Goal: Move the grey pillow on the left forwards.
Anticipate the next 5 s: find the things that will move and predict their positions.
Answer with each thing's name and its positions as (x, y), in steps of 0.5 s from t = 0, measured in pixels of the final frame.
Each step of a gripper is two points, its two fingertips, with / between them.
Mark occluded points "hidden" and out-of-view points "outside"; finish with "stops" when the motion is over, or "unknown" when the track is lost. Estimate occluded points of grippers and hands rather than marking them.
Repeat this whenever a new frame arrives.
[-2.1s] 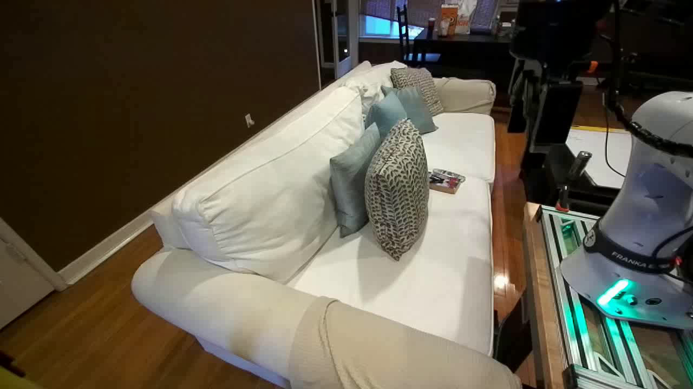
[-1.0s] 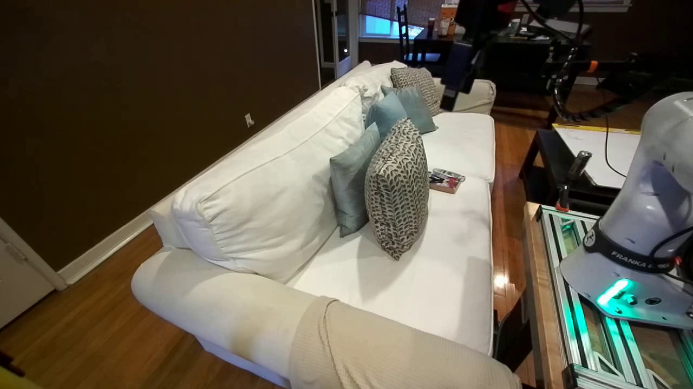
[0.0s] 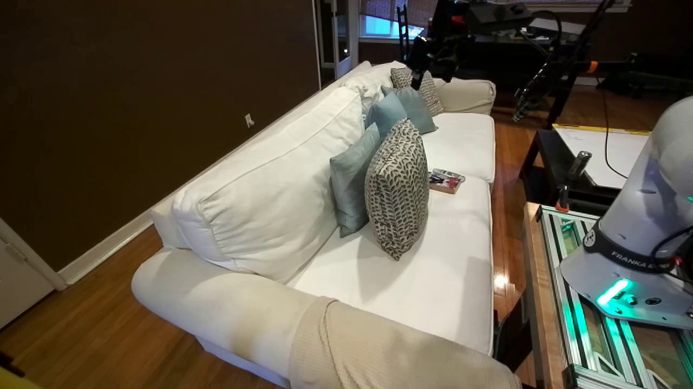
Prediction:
gripper: (444, 80)/(416, 88) (428, 89)/(402, 95) (421, 93)/(395, 99) (423, 99)/(395, 102) (405, 112)/(379, 115) (390, 121)/(365, 124) (390, 122)/(366, 125) (378, 128)/(356, 131) (373, 141)/(352, 143) (369, 149)/(350, 151) (365, 151)/(358, 151)

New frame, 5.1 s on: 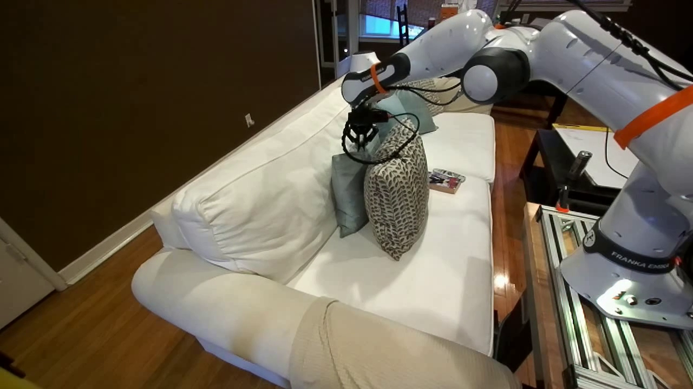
grey-blue pillow: (357, 179) (357, 176) (353, 150) (349, 121) (359, 87) (384, 83) (406, 114) (413, 148) (419, 171) (425, 191) (427, 189)
black and white patterned pillow: (396, 189) (396, 189) (389, 190) (381, 192) (371, 194) stops
gripper: (364, 150)/(360, 150) (364, 146)/(362, 146) (360, 123)/(358, 123) (359, 86)/(358, 86) (366, 37)/(364, 37) (394, 26)/(392, 26) (414, 61)/(412, 61) (425, 98)/(424, 98) (437, 126)/(435, 126) (438, 144)/(436, 145) (433, 142)/(432, 143)

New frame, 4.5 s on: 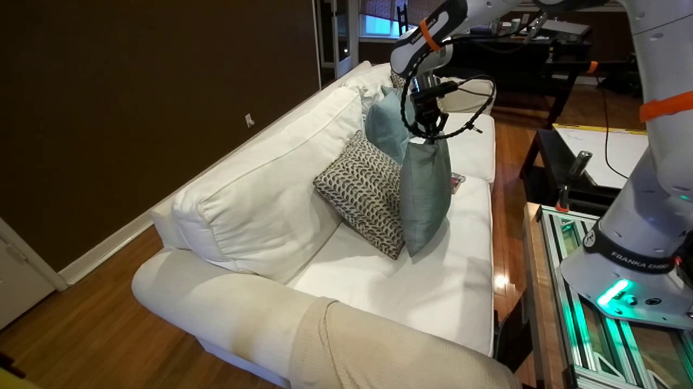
gripper: (437, 144)/(435, 145) (433, 141)/(431, 142) (429, 140)/(426, 142) (426, 131)/(410, 138) (407, 130)/(384, 132) (382, 140)/(360, 138) (367, 150)/(346, 147) (361, 160)/(347, 158) (354, 157)/(352, 156) (353, 150)/(352, 150) (356, 143)/(355, 143)

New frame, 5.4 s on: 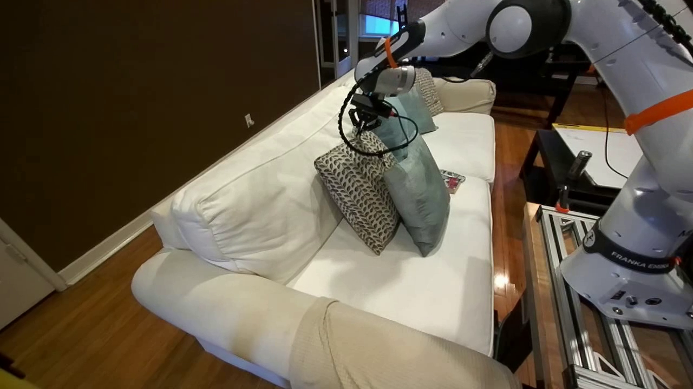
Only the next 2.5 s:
gripper: (359, 137)/(359, 136) (360, 132)/(359, 131) (366, 103)/(353, 93) (407, 95)/(382, 88) (428, 94)/(403, 99) (433, 93)/(408, 101)

